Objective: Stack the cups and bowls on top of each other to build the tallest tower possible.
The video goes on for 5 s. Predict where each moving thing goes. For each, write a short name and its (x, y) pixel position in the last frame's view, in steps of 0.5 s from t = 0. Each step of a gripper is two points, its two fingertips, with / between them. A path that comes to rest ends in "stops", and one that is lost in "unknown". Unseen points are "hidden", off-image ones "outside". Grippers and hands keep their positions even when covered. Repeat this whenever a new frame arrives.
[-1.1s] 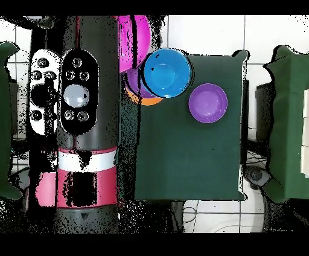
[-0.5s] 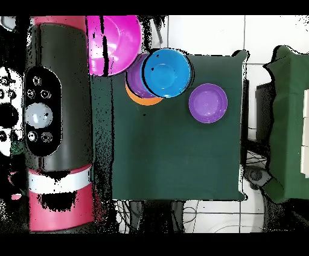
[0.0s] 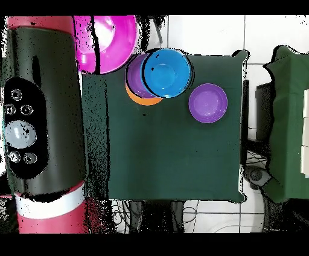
large pink bowl: (95, 31) (115, 24) (146, 16) (169, 9) (174, 6) (186, 4) (198, 5) (201, 5) (201, 4) (204, 2) (205, 1)
gripper: (57, 9)/(57, 9) outside outside outside outside outside outside outside outside outside outside

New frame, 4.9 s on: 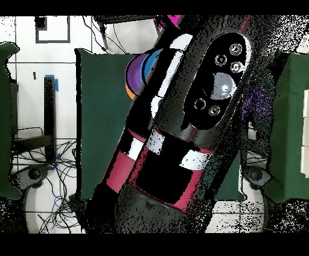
large pink bowl: (205, 1) (205, 0) (205, 0) (204, 0) (202, 0) (202, 0) hidden (216, 1) (208, 8) (199, 13) (188, 20)
gripper: outside outside outside outside outside outside outside outside outside outside (150, 4)/(150, 4)

